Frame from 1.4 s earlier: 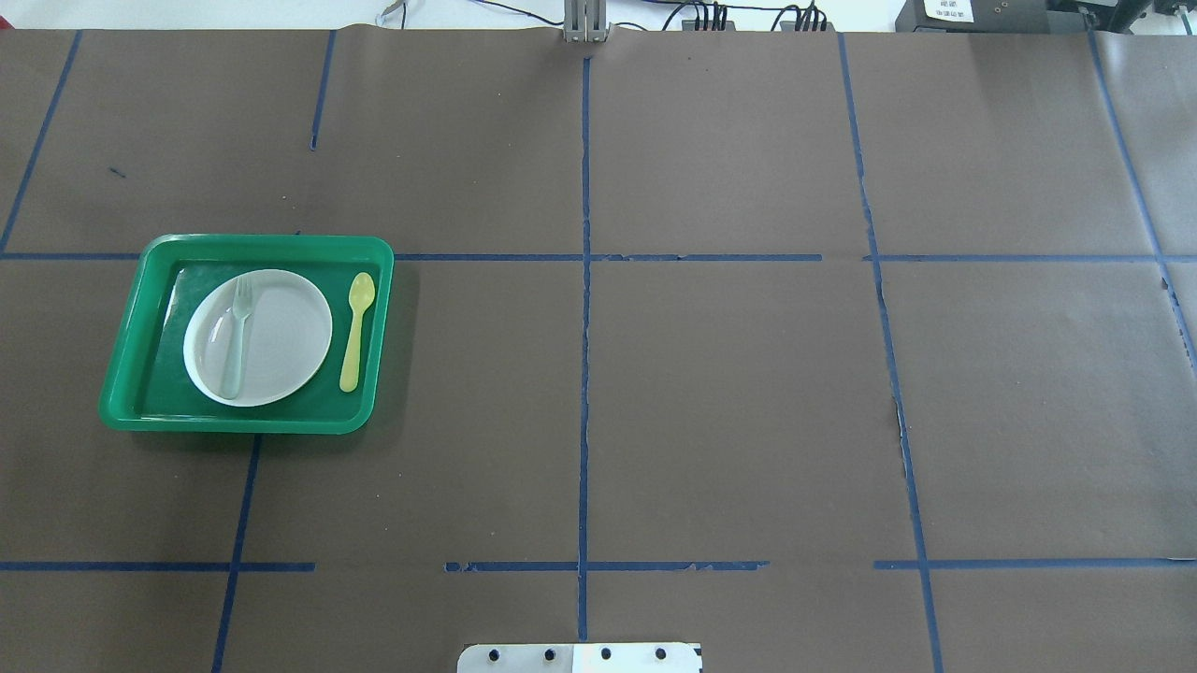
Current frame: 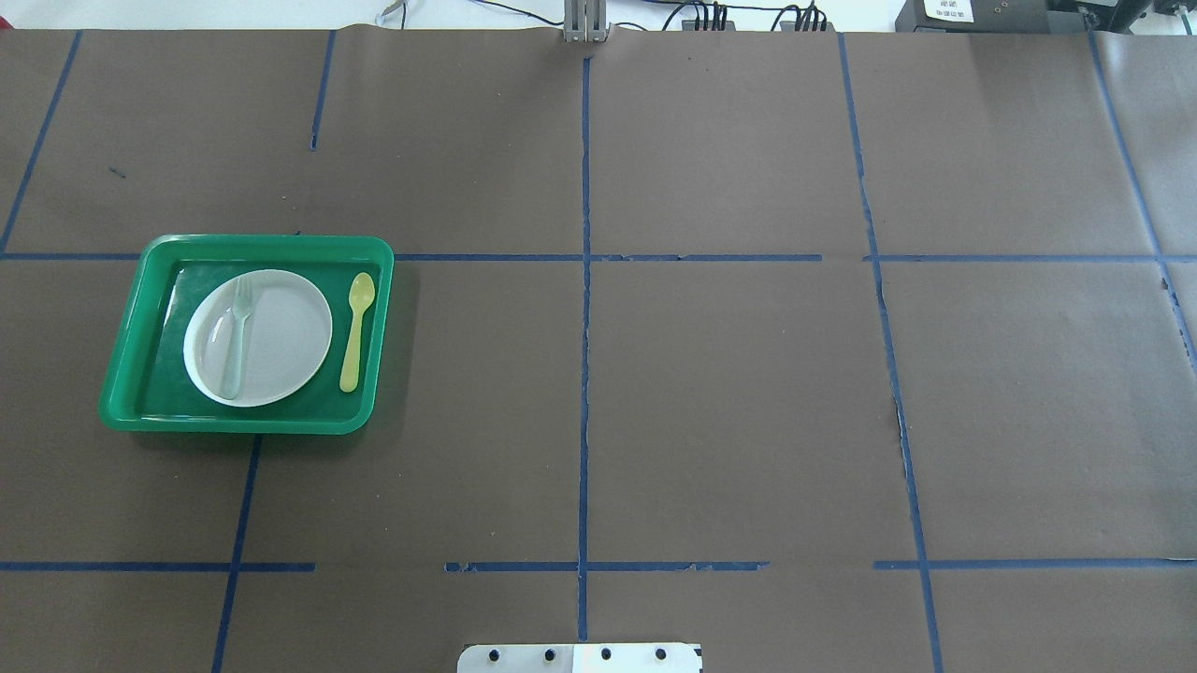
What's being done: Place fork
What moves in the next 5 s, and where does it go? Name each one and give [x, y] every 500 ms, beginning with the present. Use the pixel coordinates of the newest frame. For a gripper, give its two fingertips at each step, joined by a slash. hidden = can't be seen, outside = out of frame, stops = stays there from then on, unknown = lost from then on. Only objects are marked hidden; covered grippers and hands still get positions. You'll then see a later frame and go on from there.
pale green plastic fork: [237, 336] [237, 336] [237, 336] [237, 336] [237, 336] [237, 336] [240, 336] [243, 334] [226, 329] [191, 321] [155, 314]
black robot gripper: outside [173, 302]/[148, 300] [246, 326]/[220, 324] [267, 344]/[236, 342] [264, 353]/[233, 351] [256, 355]/[230, 353] [250, 355]/[232, 353] [251, 353]/[236, 351] [233, 348]/[218, 346] [197, 340]/[182, 338] [161, 333]/[146, 331]

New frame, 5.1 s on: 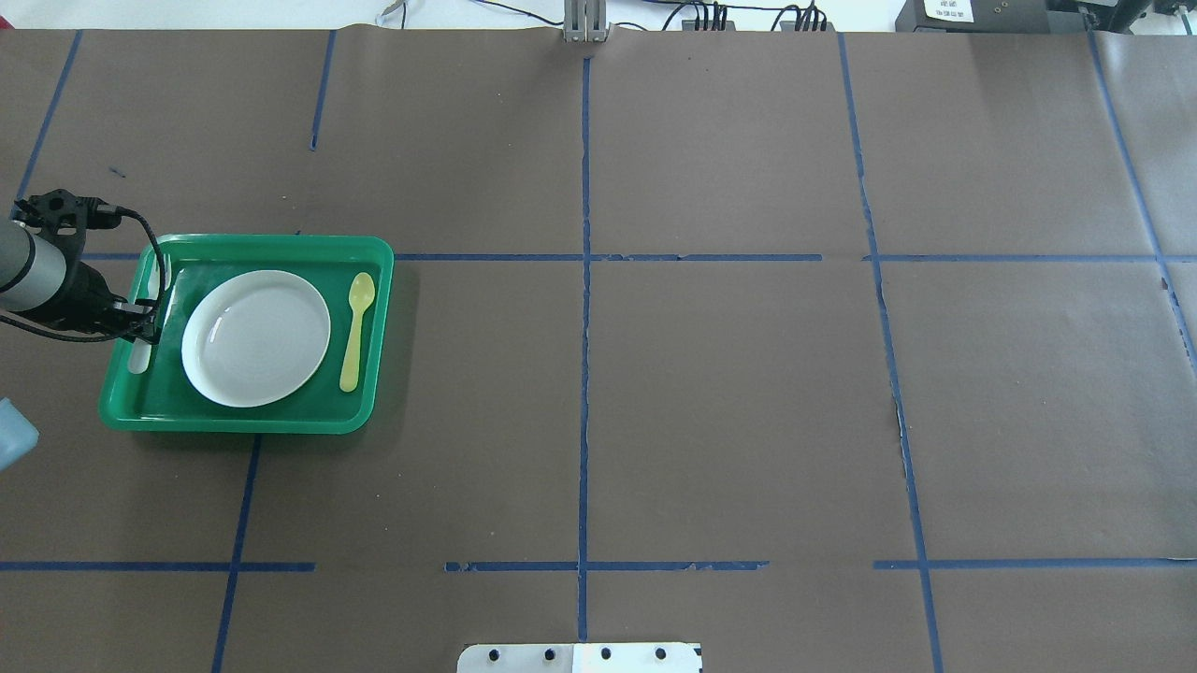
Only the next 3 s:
black robot gripper: [152, 331]/[137, 329] [154, 332]/[138, 329] [167, 330]/[137, 328] [141, 312]/[114, 308] [15, 267]/[0, 265] outside outside

